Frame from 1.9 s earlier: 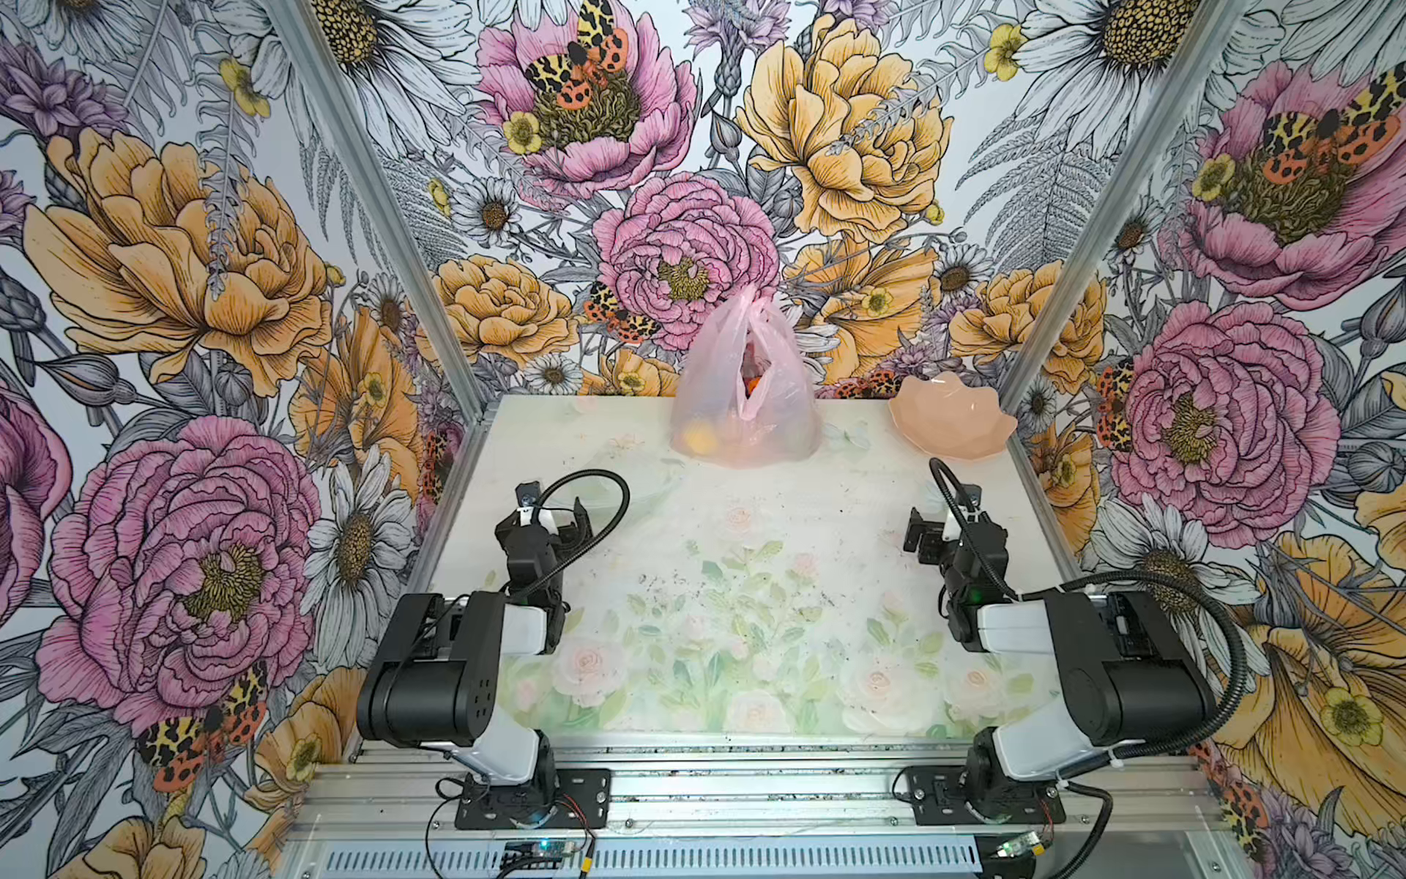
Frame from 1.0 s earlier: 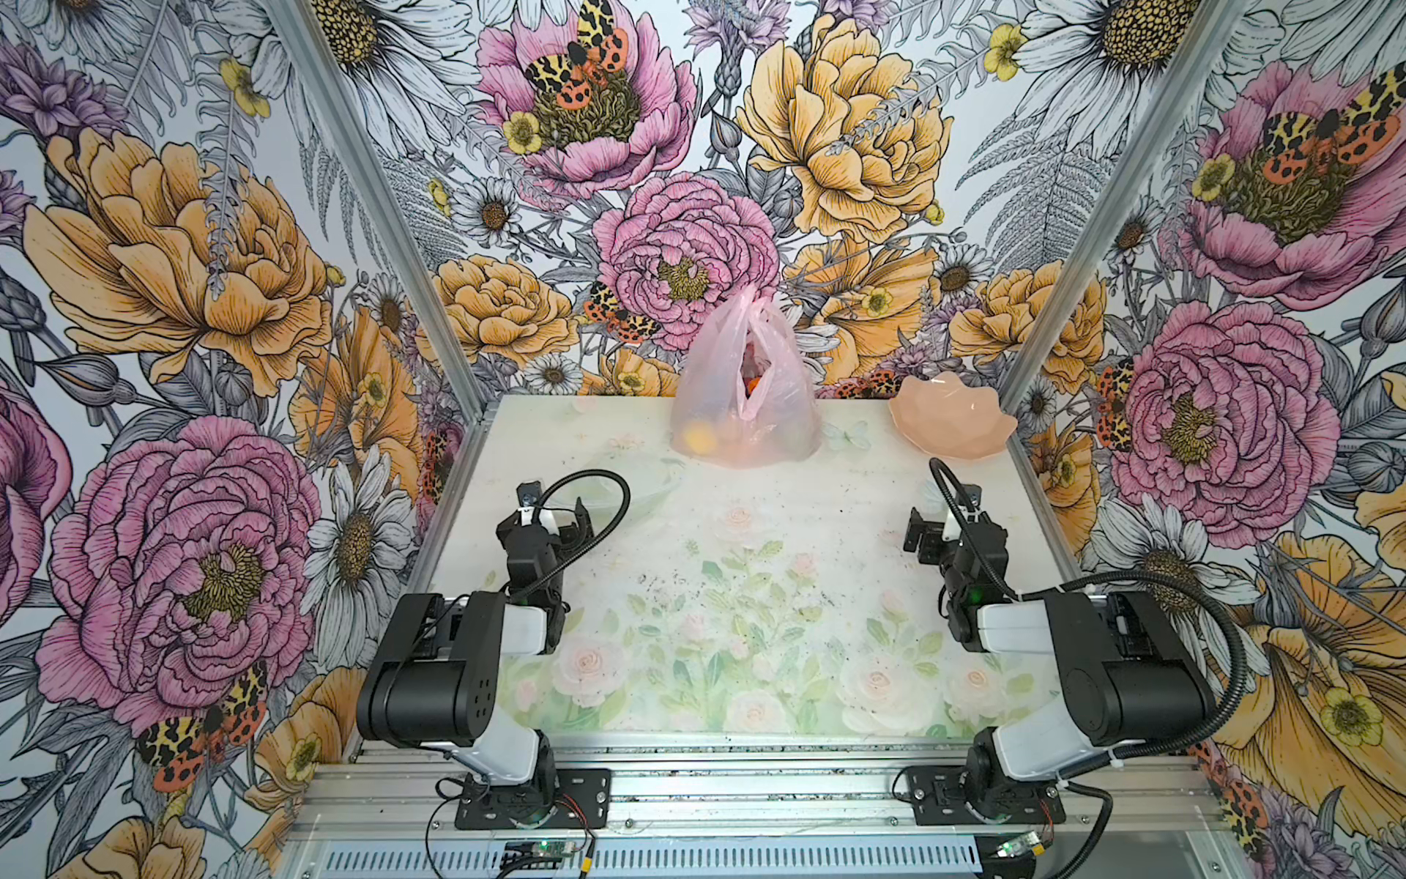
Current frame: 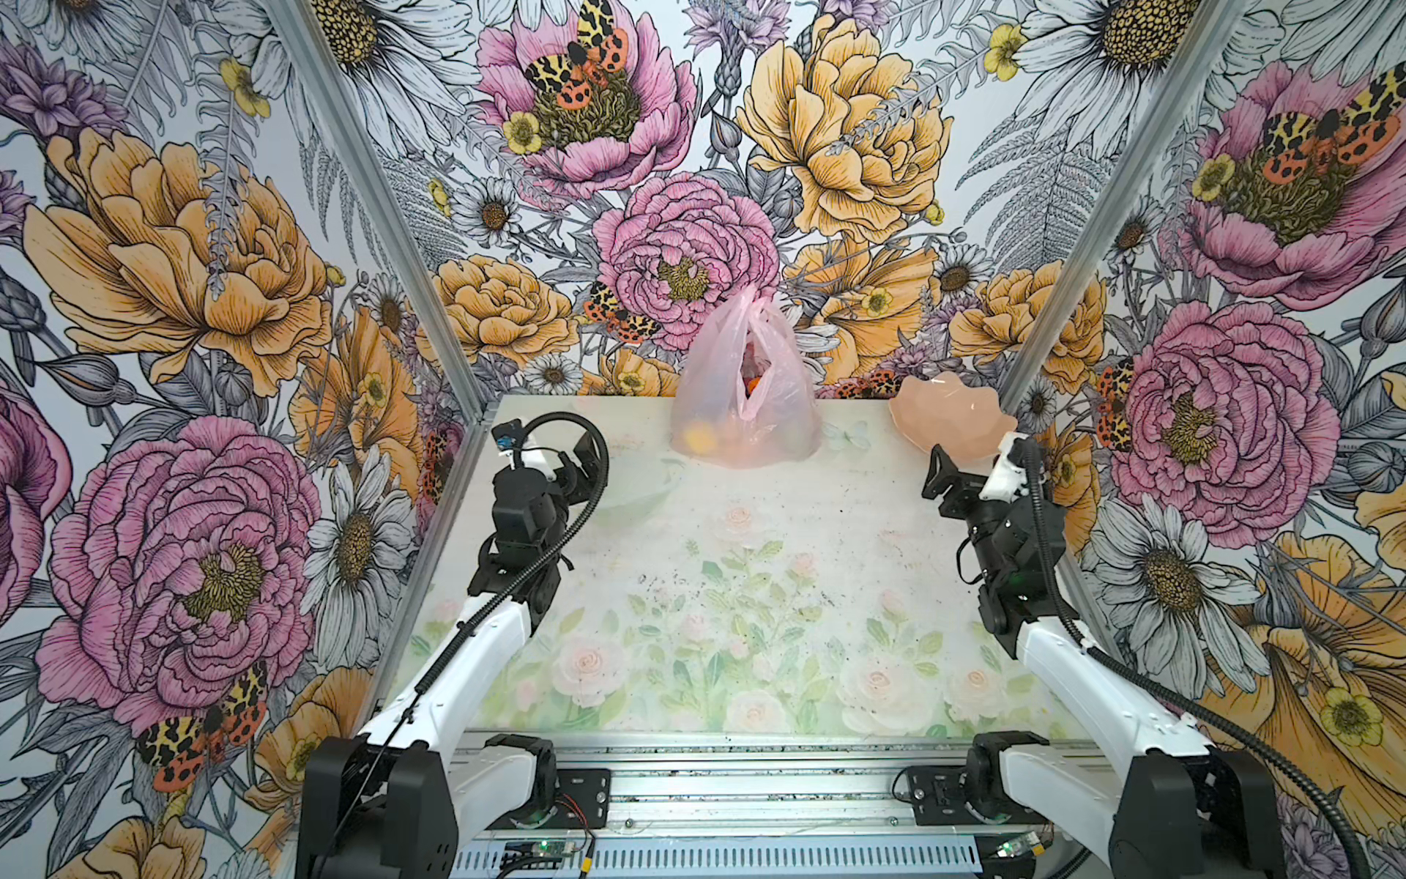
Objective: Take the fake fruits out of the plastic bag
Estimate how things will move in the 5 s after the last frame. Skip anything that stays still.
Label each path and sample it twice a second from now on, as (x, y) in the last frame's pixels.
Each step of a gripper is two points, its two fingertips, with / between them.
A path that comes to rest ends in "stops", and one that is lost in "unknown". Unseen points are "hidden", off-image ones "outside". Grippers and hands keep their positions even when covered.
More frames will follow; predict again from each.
pink plastic bag: (745, 391) (745, 391) (745, 391) (745, 391) (741, 393) (735, 402) (737, 401) (738, 396) (753, 413) (769, 446) (788, 478)
orange fake fruit: (753, 385) (753, 385) (753, 385) (753, 385) (755, 386) (747, 399) (746, 397) (750, 396) (767, 420) (787, 454) (801, 474)
yellow fake lemon: (699, 437) (699, 437) (699, 437) (699, 437) (697, 437) (691, 437) (692, 439) (692, 439) hidden hidden (714, 501)
robot's left gripper: (533, 454)/(587, 436) (521, 505)/(556, 468) (591, 506)/(639, 485) (611, 519)/(660, 504) (607, 524)/(654, 506) (595, 518)/(638, 494) (639, 494)/(690, 481) (632, 501)/(685, 488) (656, 473)/(709, 464) (711, 434)/(766, 431) (732, 441)/(732, 441)
robot's right gripper: (937, 448)/(995, 460) (933, 409)/(956, 434) (816, 376)/(850, 386) (765, 363)/(803, 366) (774, 367)/(785, 368) (778, 413)/(782, 413) (788, 453)/(810, 453) (759, 399)/(786, 401) (781, 424)/(782, 424) (806, 480)/(807, 480) (831, 506)/(832, 506)

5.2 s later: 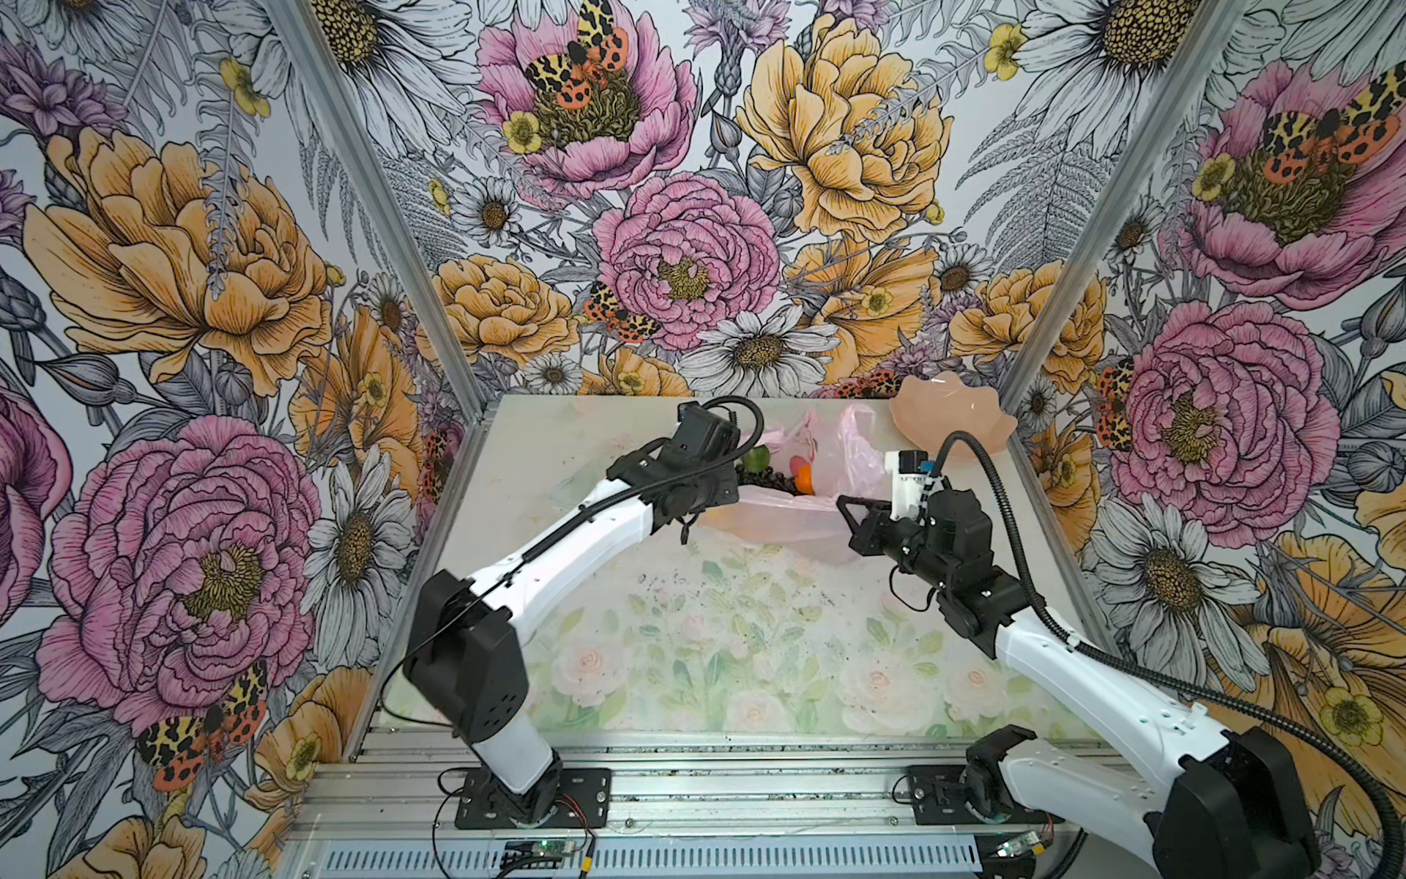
pink plastic bag: (797, 486) (787, 538) (784, 541) (784, 541) (783, 541) (782, 541) (772, 533) (762, 525) stops
orange fake fruit: (804, 472) (797, 505) (800, 514) (801, 514) (803, 514) (804, 514) (785, 512) (766, 510) stops
yellow fake lemon: (718, 512) (723, 567) (721, 571) (721, 571) (721, 571) (721, 571) (706, 570) (691, 569) stops
dark fake avocado: hidden (819, 536) (822, 541) (822, 541) (823, 541) (824, 541) (809, 532) (794, 523) (791, 523) (787, 523) hidden
dark green fake lime: (756, 461) (778, 514) (793, 523) (792, 522) (792, 522) (791, 521) (770, 521) (749, 521) stops
yellow fake banana: hidden (797, 538) (793, 547) (795, 546) (796, 544) (797, 543) (772, 546) (747, 549) stops
cream round fake fruit: hidden (762, 541) (760, 538) (760, 539) (760, 540) (760, 541) (741, 549) (722, 557) (720, 556) (721, 552) (722, 545)
dark purple fake grapes: (769, 481) (767, 519) (760, 512) (759, 513) (757, 513) (756, 514) (736, 514) (716, 514) stops
robot's left gripper: (716, 481)/(716, 481) (710, 545)/(710, 545) (678, 555)/(706, 538) (725, 517)/(761, 510) (722, 519)/(762, 514) (710, 522)/(755, 519) (694, 524)/(694, 524) (657, 504)/(658, 504) (700, 509)/(700, 509) stops
robot's right gripper: (839, 501)/(840, 501) (840, 557)/(841, 557) (848, 565)/(849, 565) (847, 559)/(847, 559) (847, 557)/(849, 557) (845, 560)/(846, 560) (854, 540)/(855, 540) (829, 526)/(839, 528) (878, 501)/(908, 505) (785, 532)/(823, 520) (775, 520)/(815, 510)

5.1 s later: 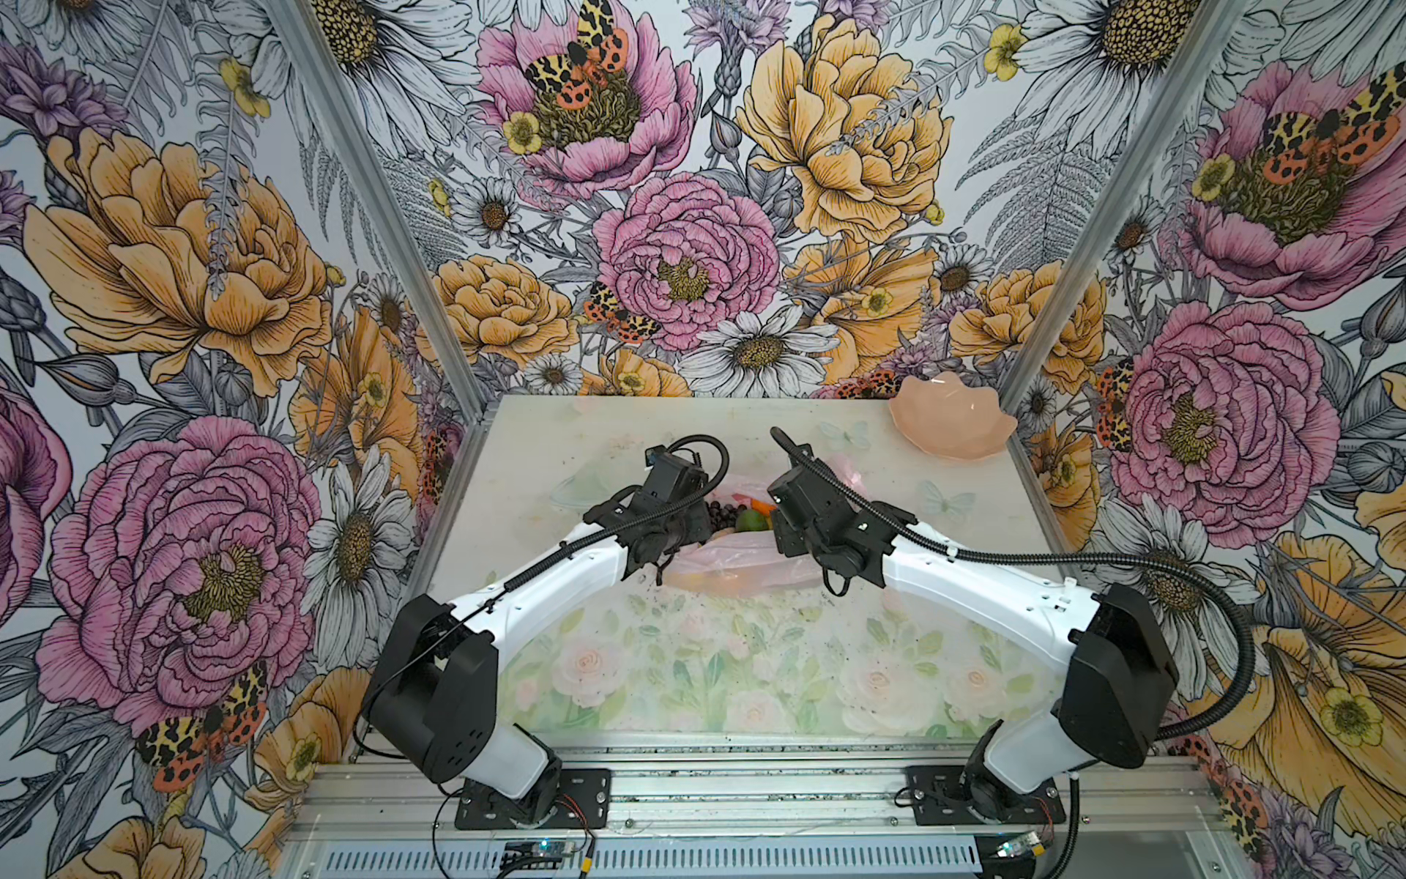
yellow fake lemon: (688, 571) (686, 571) (683, 571) (669, 566) (663, 561) (667, 561) (670, 563) (670, 563) (670, 560) (669, 548) (659, 545)
cream round fake fruit: (723, 543) (723, 543) (720, 544) (706, 553) (702, 556) (706, 559) (707, 560) (707, 560) (707, 560) (704, 556) (695, 549)
dark purple fake grapes: (718, 516) (715, 519) (710, 520) (702, 518) (706, 514) (709, 515) (707, 516) (707, 516) (707, 517) (703, 519) (688, 516)
robot's left gripper: (692, 519)/(692, 519) (676, 528)/(677, 528) (672, 531)/(672, 530) (636, 503)/(636, 503) (671, 501)/(673, 500) (643, 519)/(684, 507) (675, 508)/(710, 496) (698, 510)/(740, 498) (655, 550)/(680, 534) (666, 540)/(690, 520) (631, 538)/(631, 538)
robot's right gripper: (785, 518)/(826, 509) (812, 538)/(856, 534) (809, 546)/(810, 546) (824, 492)/(825, 492) (823, 509)/(824, 510) (814, 511)/(815, 512) (808, 520)/(809, 520) (812, 524)/(813, 525) (814, 528)/(815, 528) (804, 532)/(805, 532) (810, 475)/(810, 476)

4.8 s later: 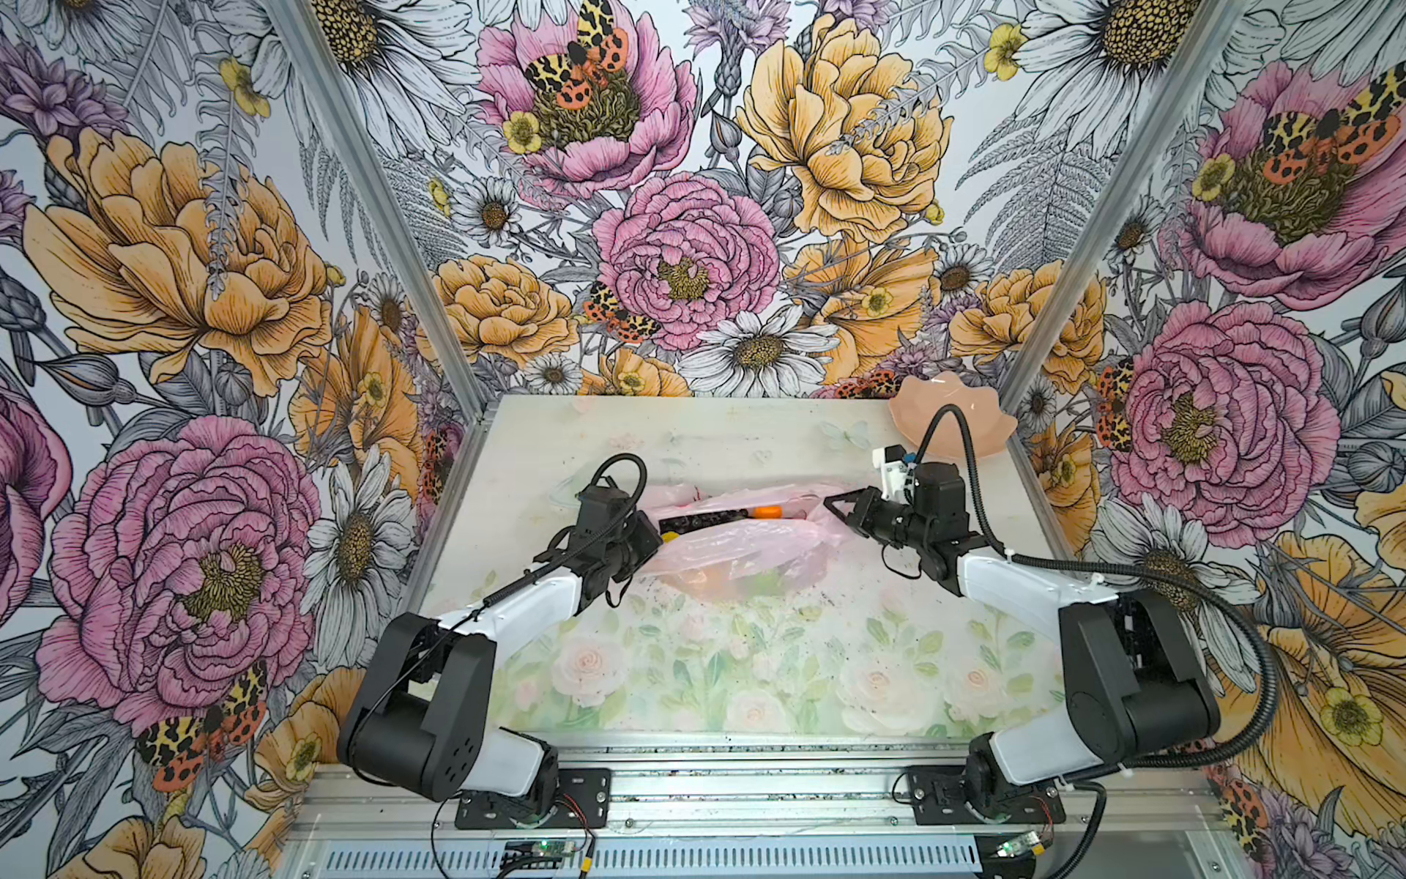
pink plastic bag: (743, 538) (712, 512) (732, 519) (738, 514) (738, 516) (740, 516) (745, 514) (751, 519) (749, 518) stops
orange fake fruit: (764, 514) (732, 490) (751, 486) stops
yellow fake lemon: (668, 541) (646, 552) (668, 547) (681, 545) (685, 553) (699, 560) (696, 547) stops
dark fake avocado: (787, 525) (758, 503) hidden (780, 492) hidden hidden (780, 490) stops
bright green fake fruit: (762, 578) (745, 543) (767, 534) (771, 530) stops
dark green fake lime: (736, 525) (707, 505) (727, 508) stops
yellow fake banana: (740, 552) (712, 538) (723, 541) (727, 543) (731, 547) (745, 547) (753, 527) stops
dark purple fake grapes: (701, 521) (668, 510) (694, 519) (701, 514) (706, 514) (710, 516) (707, 516) stops
robot's left gripper: (657, 536)/(657, 536) (629, 533)/(629, 533) (643, 570)/(643, 570) (677, 553)/(677, 553) (699, 561)/(699, 561) (719, 560)/(719, 560) (691, 558)/(691, 558) (681, 556)/(681, 556) (648, 576)/(679, 565) (647, 518)/(690, 516) (643, 509)/(646, 509)
robot's right gripper: (824, 501)/(825, 502) (794, 452)/(794, 453) (810, 448)/(811, 448) (810, 459)/(828, 483) (767, 496)/(806, 512) (765, 503)/(805, 511) (807, 515)/(808, 516) (817, 534)/(818, 535) stops

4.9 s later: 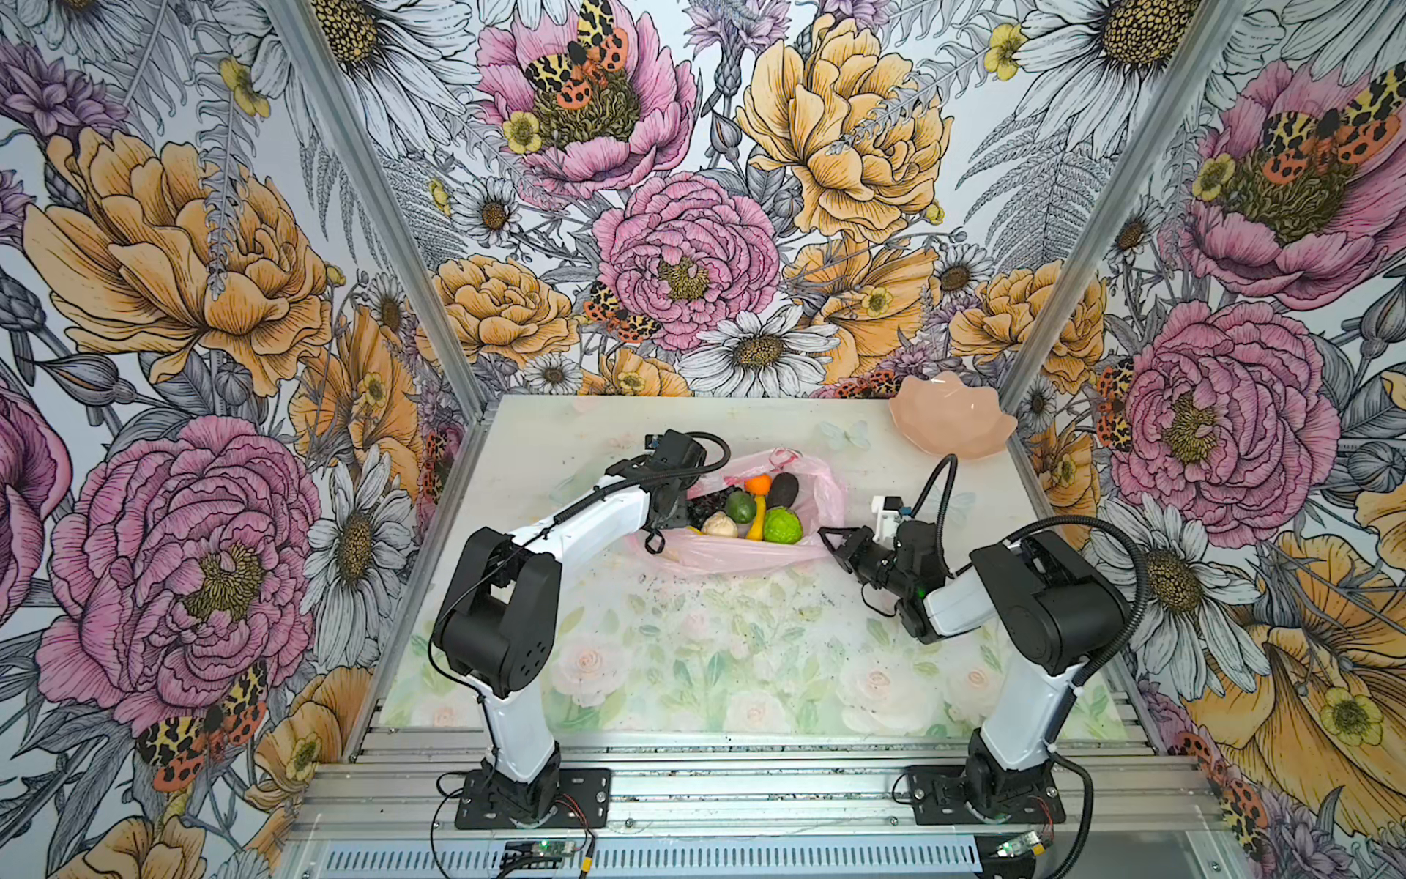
pink plastic bag: (745, 516) (717, 526) (722, 519) (725, 516) (723, 516) (709, 514) (676, 505) stops
orange fake fruit: (758, 486) (736, 504) (735, 490) (736, 484) (736, 486) (731, 485) (687, 477) (656, 476) stops
yellow fake lemon: (690, 538) hidden hidden hidden hidden hidden hidden (624, 545) stops
dark fake avocado: (782, 490) (762, 507) (760, 496) (761, 492) (762, 492) (757, 490) (714, 478) (680, 471) stops
bright green fake fruit: (780, 525) (763, 529) (764, 530) (764, 530) (763, 528) (755, 522) (715, 510) (690, 503) stops
dark green fake lime: (740, 505) (722, 515) (718, 511) (720, 510) (721, 509) (717, 505) (677, 500) (646, 498) stops
yellow fake banana: (756, 521) (739, 524) (738, 522) (738, 521) (739, 519) (735, 514) (695, 511) (666, 513) stops
cream round fake fruit: (718, 530) (700, 533) (700, 532) (701, 531) (701, 529) (696, 526) (659, 523) (635, 523) stops
dark purple fake grapes: (705, 508) (674, 519) (677, 510) (680, 506) (680, 505) (673, 507) (636, 503) (614, 506) (619, 516) stops
robot's left gripper: (646, 512)/(658, 511) (614, 535)/(614, 535) (637, 515)/(637, 515) (639, 510)/(639, 510) (641, 510)/(641, 510) (622, 524)/(622, 524) (568, 509)/(569, 509) (605, 542)/(605, 542) stops
robot's right gripper: (821, 531)/(821, 531) (802, 524)/(802, 525) (817, 517)/(834, 529) (787, 485)/(824, 477) (775, 472)/(787, 467) (791, 471)/(791, 471) (732, 442)/(733, 442) (724, 438)/(746, 437) (734, 467)/(764, 465) (734, 495)/(758, 492) (748, 505)/(779, 499)

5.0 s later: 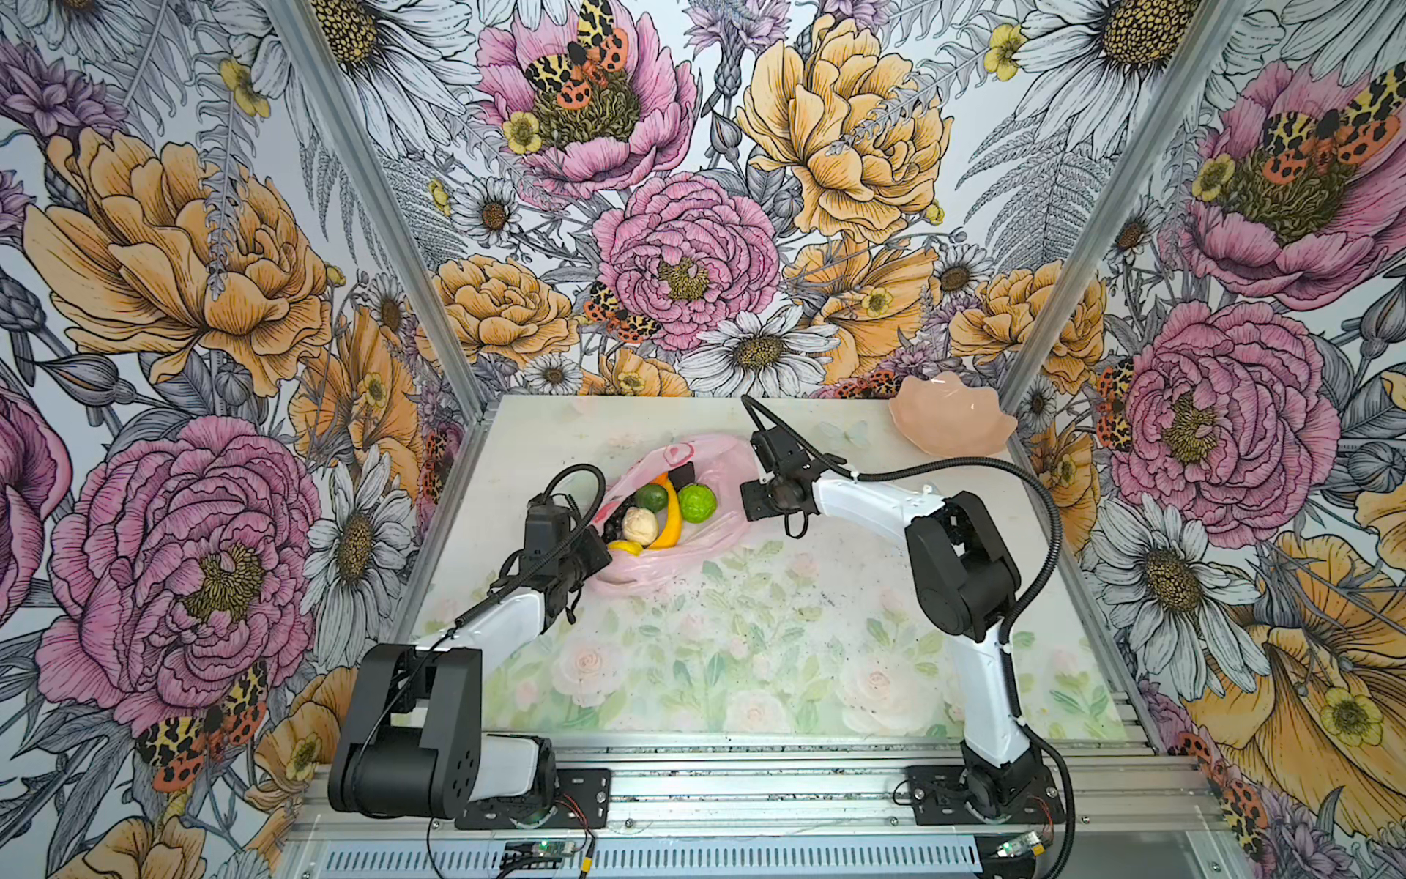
peach scalloped bowl: (951, 415) (951, 415) (951, 415) (951, 415) (950, 415) (940, 419) (922, 431) (883, 460) (837, 524) (822, 550) (806, 576)
robot's left gripper: (600, 545)/(600, 545) (611, 536)/(611, 536) (620, 535)/(620, 535) (628, 535)/(628, 535) (628, 533)/(628, 532) (627, 532)/(628, 532) (625, 532)/(625, 532) (622, 529)/(622, 529) stops
robot's right gripper: (747, 503)/(777, 497) (833, 454)/(873, 457) (962, 457)/(998, 489) (962, 442)/(983, 477) (956, 446)/(968, 475) (952, 457)/(955, 464) (942, 472)/(943, 474) (919, 496)/(919, 497) (874, 564)/(875, 566) (857, 601)/(858, 602) (856, 599)/(868, 608)

